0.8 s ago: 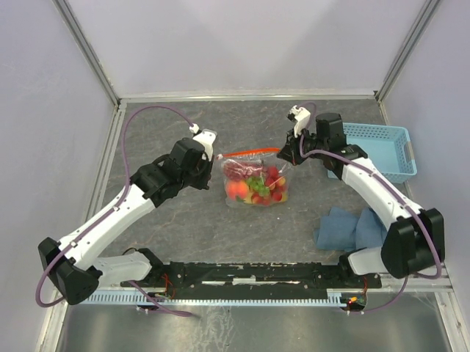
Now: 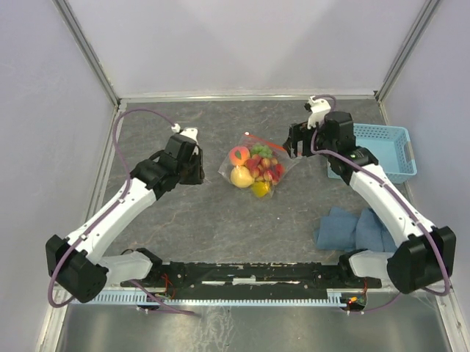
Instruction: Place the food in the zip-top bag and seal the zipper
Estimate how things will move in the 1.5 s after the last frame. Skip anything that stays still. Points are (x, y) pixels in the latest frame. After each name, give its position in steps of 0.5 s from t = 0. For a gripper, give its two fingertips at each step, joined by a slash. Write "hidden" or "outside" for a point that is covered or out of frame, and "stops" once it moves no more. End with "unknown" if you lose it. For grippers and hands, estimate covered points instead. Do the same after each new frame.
robot's left gripper: (196, 175)/(203, 175) (152, 165)/(177, 161) (134, 175)/(158, 169) (131, 174)/(155, 167)
robot's right gripper: (285, 145)/(304, 138) (330, 153)/(359, 152) (352, 170)/(382, 175) (353, 170)/(382, 176)

